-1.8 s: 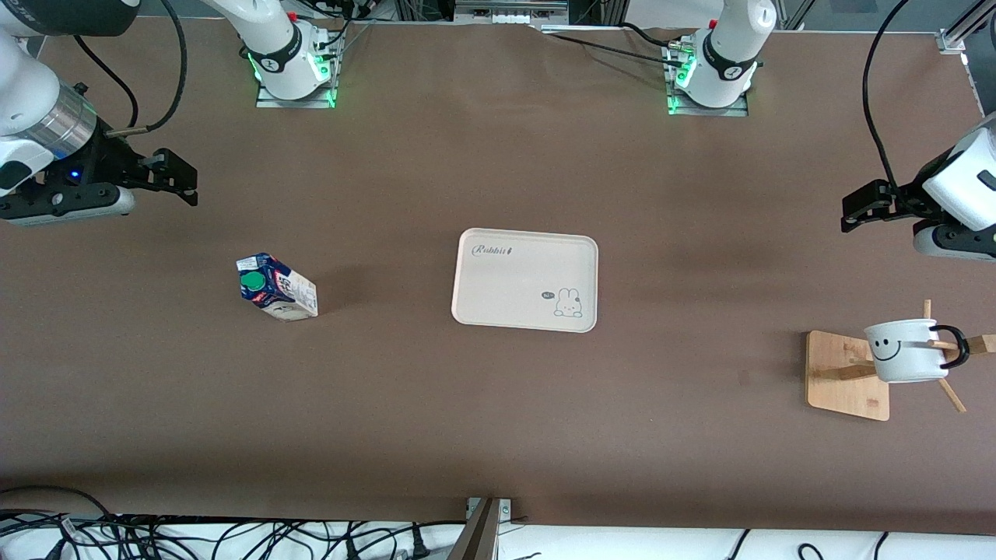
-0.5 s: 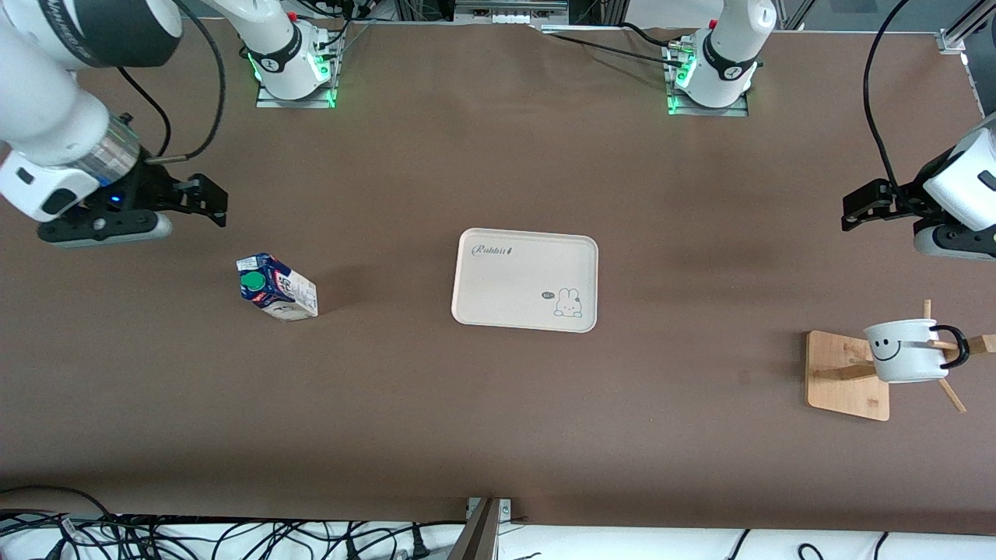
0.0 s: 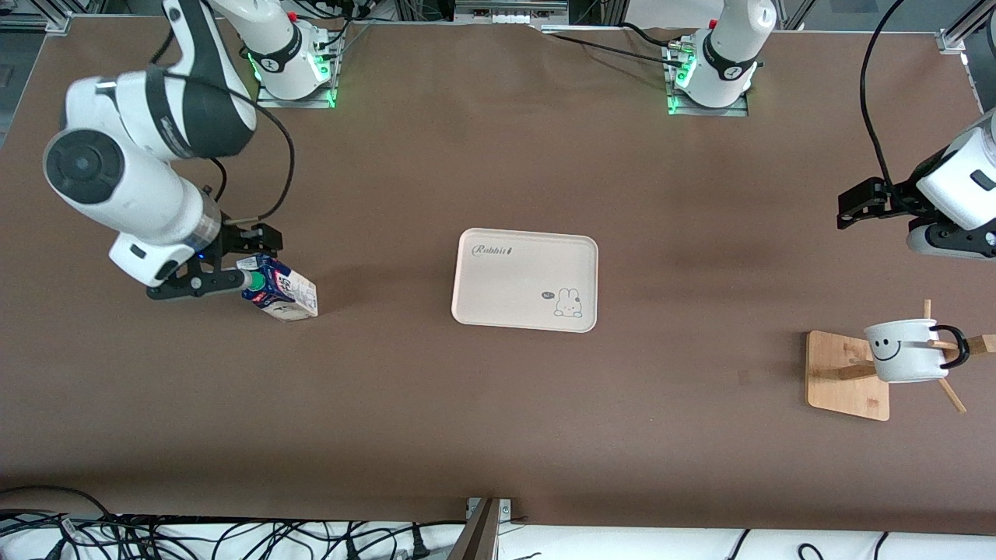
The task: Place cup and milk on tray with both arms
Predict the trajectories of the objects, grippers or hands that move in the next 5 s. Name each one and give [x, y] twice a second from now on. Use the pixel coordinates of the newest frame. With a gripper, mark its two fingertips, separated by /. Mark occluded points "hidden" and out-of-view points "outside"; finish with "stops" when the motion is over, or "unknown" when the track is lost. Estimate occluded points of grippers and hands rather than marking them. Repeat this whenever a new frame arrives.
blue and white milk carton: [279, 288] [279, 288] [279, 288] [285, 290] [365, 271] [441, 258] [475, 261] [475, 261] [477, 260] stops
robot's left gripper: [841, 223]/[906, 230] [834, 226]/[897, 233] [864, 254]/[922, 254] [890, 270]/[942, 258] [886, 304]/[925, 282] [876, 335]/[909, 316] [883, 360]/[915, 343] [888, 364]/[902, 356] [885, 364]/[893, 360] [874, 364]/[882, 362] [883, 355]/[888, 353]
robot's right gripper: [217, 261]/[270, 254] [224, 281]/[272, 273] [237, 279]/[272, 273] [245, 279]/[269, 275] [320, 259]/[344, 258] [440, 229]/[463, 230] [465, 237]/[487, 239] [465, 239]/[488, 241] [469, 235]/[491, 237] [470, 241]/[493, 243] [458, 244]/[502, 247]

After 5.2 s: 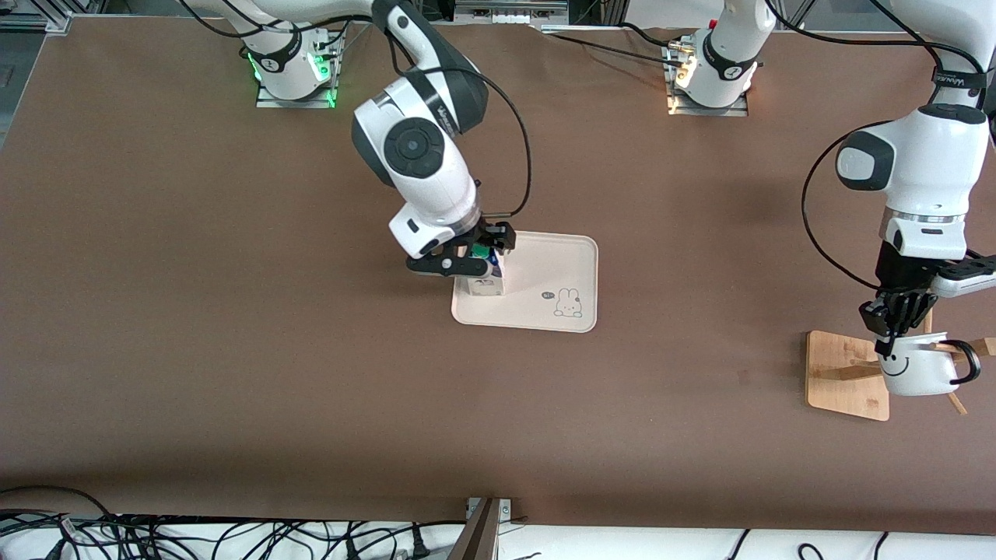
white smiley mug: [924, 366] [909, 365] [863, 353] [804, 310] [697, 302] hidden hidden hidden [577, 278] stops
robot's left gripper: [884, 354]/[887, 353] [866, 355]/[870, 354] [827, 338]/[831, 338] [775, 283]/[780, 283] [680, 271]/[684, 272] [598, 275]/[602, 276] [561, 273]/[564, 273] [550, 270]/[556, 269] [558, 280]/[595, 276] [650, 281]/[702, 286] [829, 234]/[893, 251]
robot's right gripper: [450, 247]/[497, 251] [343, 254]/[397, 256] [228, 216]/[286, 216] [136, 175]/[196, 170] [128, 182]/[190, 178] [136, 195]/[196, 191] [136, 196]/[197, 191] [136, 198]/[197, 193] stops

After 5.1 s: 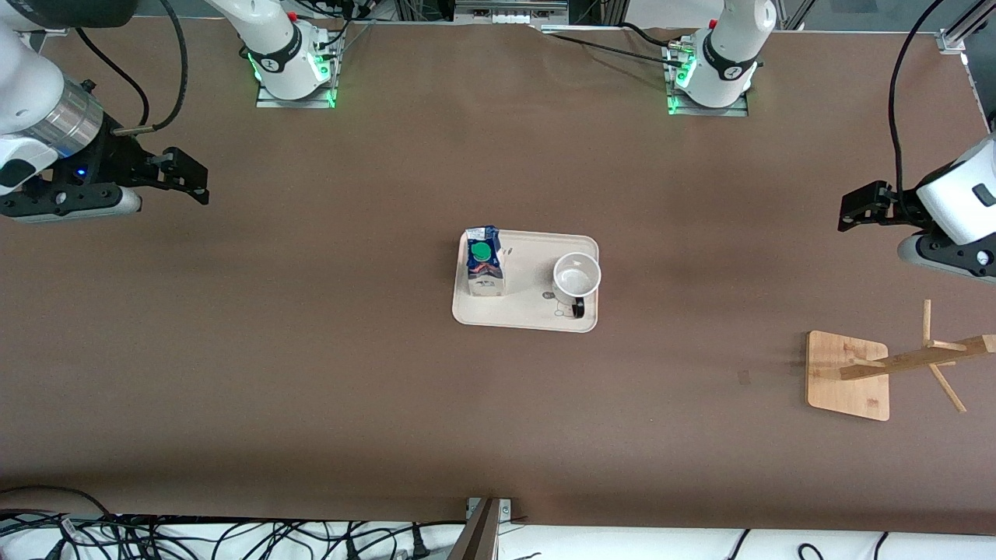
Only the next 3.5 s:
robot's left gripper: [841, 225]/[907, 242] [821, 227]/[885, 244] [834, 224]/[899, 234] [835, 198]/[897, 205] [835, 202]/[897, 210] [838, 204]/[903, 211] stops

